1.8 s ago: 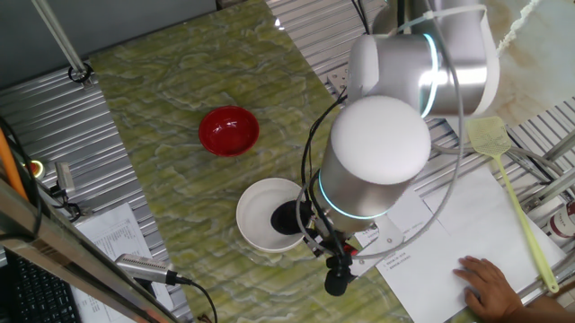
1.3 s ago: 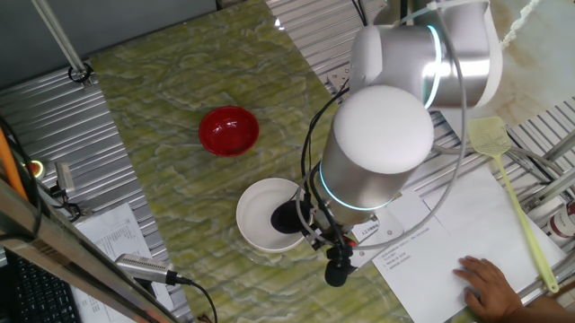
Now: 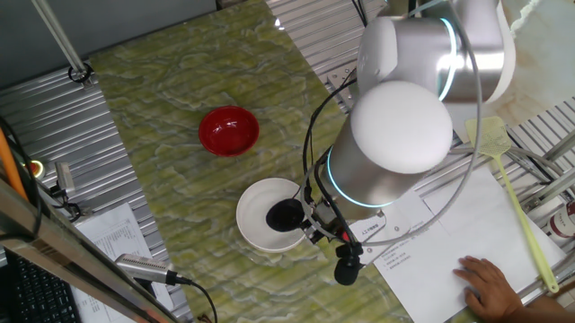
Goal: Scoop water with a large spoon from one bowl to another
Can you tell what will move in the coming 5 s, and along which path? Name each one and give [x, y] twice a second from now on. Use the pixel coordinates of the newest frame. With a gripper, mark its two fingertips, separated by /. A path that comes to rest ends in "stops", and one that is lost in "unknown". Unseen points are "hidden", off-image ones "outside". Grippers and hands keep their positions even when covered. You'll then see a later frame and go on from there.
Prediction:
black ladle with red tip: [305, 215] [302, 210] [298, 205] [297, 203] [295, 201] [293, 196] [291, 190] [290, 188] [288, 186] [285, 183] [282, 180]
gripper: [328, 223]/[320, 229] [324, 218]/[316, 225] [321, 215]/[312, 222] [320, 214]/[311, 220] [318, 212]/[310, 218] [315, 204]/[306, 210] [313, 199]/[305, 205] [312, 196]/[304, 202] [310, 193]/[302, 199] [307, 190]/[299, 196] [303, 187]/[295, 193]

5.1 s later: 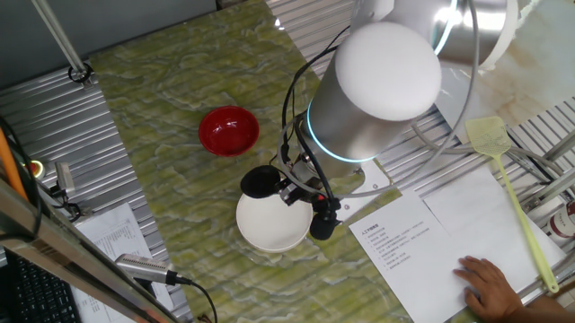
black ladle with red tip: [281, 179] [281, 177] [281, 175] [280, 174] [280, 174] [281, 174] [281, 174] [281, 174] [280, 171] [277, 167] [272, 162]
gripper: [303, 187]/[294, 193] [302, 185]/[293, 190] [300, 183]/[292, 188] [301, 184]/[292, 189] [301, 182]/[292, 188] [301, 183]/[292, 189] [301, 182]/[292, 188] [301, 183]/[292, 189] [299, 181]/[291, 186] [296, 176]/[287, 181] [291, 171]/[283, 176]

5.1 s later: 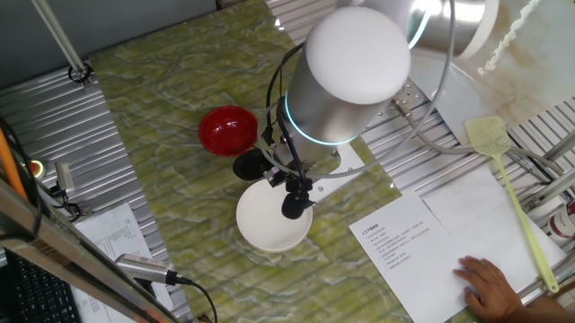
black ladle with red tip: [271, 161] [267, 156] [263, 152] [260, 147] [257, 142] [253, 138] [250, 134] [247, 131] [245, 130] stops
gripper: [290, 170]/[281, 176] [285, 163]/[277, 169] [281, 157]/[273, 162] [278, 152]/[269, 157] [273, 145]/[265, 150] [270, 140]/[263, 146] [267, 137]/[259, 142] [264, 132]/[257, 138] [262, 131]/[255, 136] stops

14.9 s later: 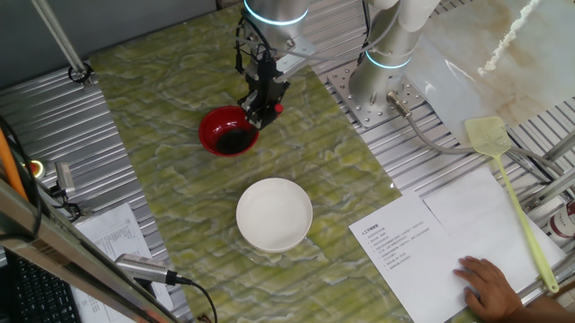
black ladle with red tip: [248, 129] [248, 130] [247, 131] [245, 131] [243, 131] [245, 127] [246, 125] [247, 124] [247, 123] [249, 119] [250, 115]
gripper: [264, 119]/[258, 124] [264, 121]/[258, 126] [264, 123]/[258, 129] [263, 122]/[258, 128] [262, 122]/[258, 129] [263, 115]/[259, 122] [263, 111]/[259, 118] [262, 111]/[259, 118] [262, 110]/[259, 117] [263, 105]/[260, 112] [265, 103]/[261, 110]

